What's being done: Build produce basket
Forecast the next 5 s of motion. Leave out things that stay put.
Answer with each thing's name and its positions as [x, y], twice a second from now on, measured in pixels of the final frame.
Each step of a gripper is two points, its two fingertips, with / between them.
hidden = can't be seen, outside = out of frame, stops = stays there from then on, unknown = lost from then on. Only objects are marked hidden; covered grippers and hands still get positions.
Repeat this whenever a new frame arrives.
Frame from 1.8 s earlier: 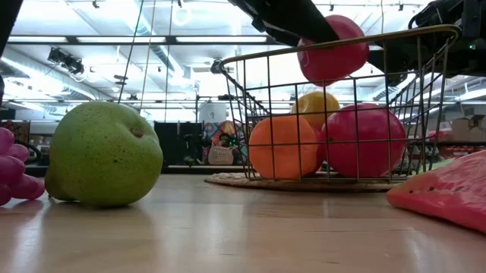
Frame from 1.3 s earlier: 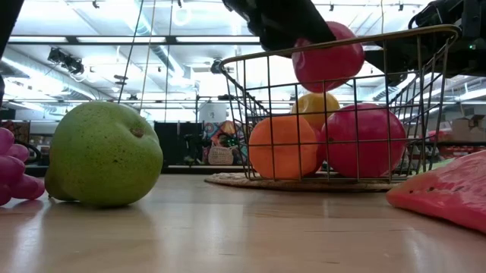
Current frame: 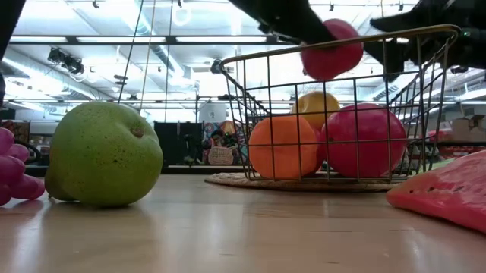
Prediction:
red apple: [332, 50] [333, 61] [343, 75] [362, 83] [381, 90] [384, 92] stops
robot's left gripper: [326, 47]/[335, 45] [326, 57]/[342, 52] [323, 57]/[336, 51] [312, 42]/[320, 32] [283, 33]/[291, 20] [240, 37]/[249, 24] [214, 25]/[222, 20] [162, 70]/[162, 45] [127, 86]/[99, 36] [98, 117]/[9, 82] [109, 169]/[21, 177]
robot's right gripper: [370, 23]/[358, 42] [350, 14]/[340, 31] [327, 42]/[319, 55] [333, 30]/[324, 45] [359, 21]/[346, 37] [353, 32]/[342, 48] [324, 75]/[325, 81] [317, 61]/[319, 65] [342, 33]/[338, 43] [356, 22]/[352, 36] [355, 22]/[351, 38]

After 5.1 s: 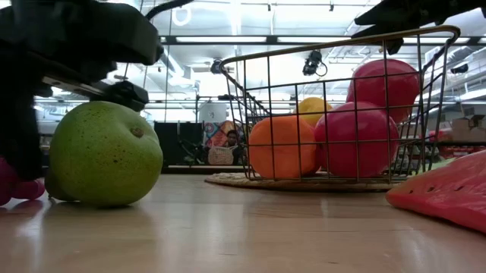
green pear: [104, 155] [110, 155] [120, 155] [127, 155] [143, 155] [154, 136] [156, 105] [197, 34] [210, 25] [213, 30] [210, 33]
robot's left gripper: [115, 172]/[33, 179] [118, 172]/[52, 175] [111, 171]/[69, 173] [123, 180]/[63, 183] [139, 181]/[95, 190] [138, 181]/[109, 188] [146, 137]/[119, 141] [194, 44]/[185, 58] [219, 17]/[206, 41] [227, 16]/[209, 41] [230, 16]/[211, 42]

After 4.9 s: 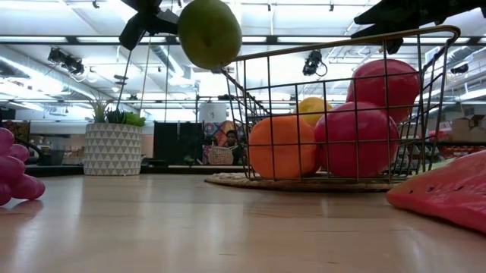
green pear: [210, 33] [214, 27] [224, 2] [234, 9] [245, 67] [227, 135] [176, 158] [132, 159] [76, 158] [51, 159] [53, 159]
robot's left gripper: [230, 17]/[211, 42] [232, 19]/[213, 46] [229, 2]/[215, 23] [224, 29]/[230, 21] [225, 31]/[231, 14] [201, 82]/[205, 77] [180, 131]/[180, 136] [177, 130]/[178, 134] [156, 135]/[155, 141] [110, 121]/[113, 127] [105, 122]/[114, 128]

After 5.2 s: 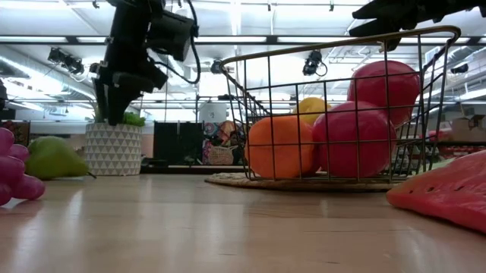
green pear: [53, 159] [53, 159] [51, 159] [44, 158] [36, 158] [35, 158] [34, 158] [71, 140] [117, 117] [159, 96] [170, 96]
robot's left gripper: [104, 119]/[111, 126] [100, 128]/[102, 136] [71, 146]/[75, 156] [47, 158]/[54, 169] [50, 160]/[53, 169] [76, 153]/[77, 156] [57, 164]/[55, 171] [51, 169]/[46, 176] [122, 139]/[123, 141] [180, 90]/[181, 91] [189, 89]/[193, 97]

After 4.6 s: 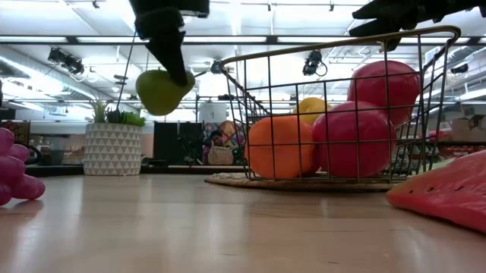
green pear: [163, 92] [172, 96] [178, 100] [179, 101] [182, 100] [194, 77] [210, 49] [225, 20] [229, 18] [232, 15] [242, 19]
robot's left gripper: [184, 84]/[185, 86] [190, 89]/[194, 97] [199, 76]/[196, 87] [204, 76]/[194, 90] [205, 77]/[187, 95] [196, 49]/[175, 78] [218, 25]/[201, 55] [235, 0]/[220, 35] outside outside [245, 19]/outside

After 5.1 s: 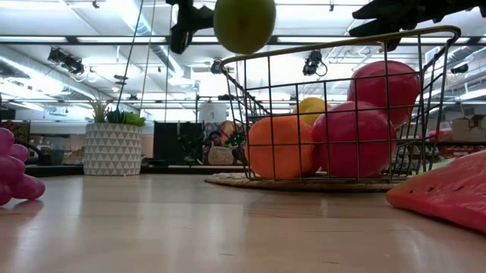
green pear: [245, 20] [248, 16] [252, 13] [285, 32] [297, 70] [306, 86] [308, 88] stops
robot's left gripper: [246, 21]/outside [246, 24]/outside [248, 27]/outside [279, 37]/[291, 4] [293, 62]/[309, 38] [290, 81]/[305, 57] [297, 76]/[308, 54] [292, 73]/[308, 35] [269, 41]/[281, 31] [250, 19]/[256, 4] outside
robot's right gripper: [353, 16]/[349, 32] [353, 16]/[349, 32] [353, 16]/[349, 32] [352, 14]/[349, 31] [352, 12]/[348, 29] [351, 11]/[348, 28] [351, 9]/[347, 26] [351, 9]/[347, 26] [351, 9]/[347, 26] outside/[346, 6] outside

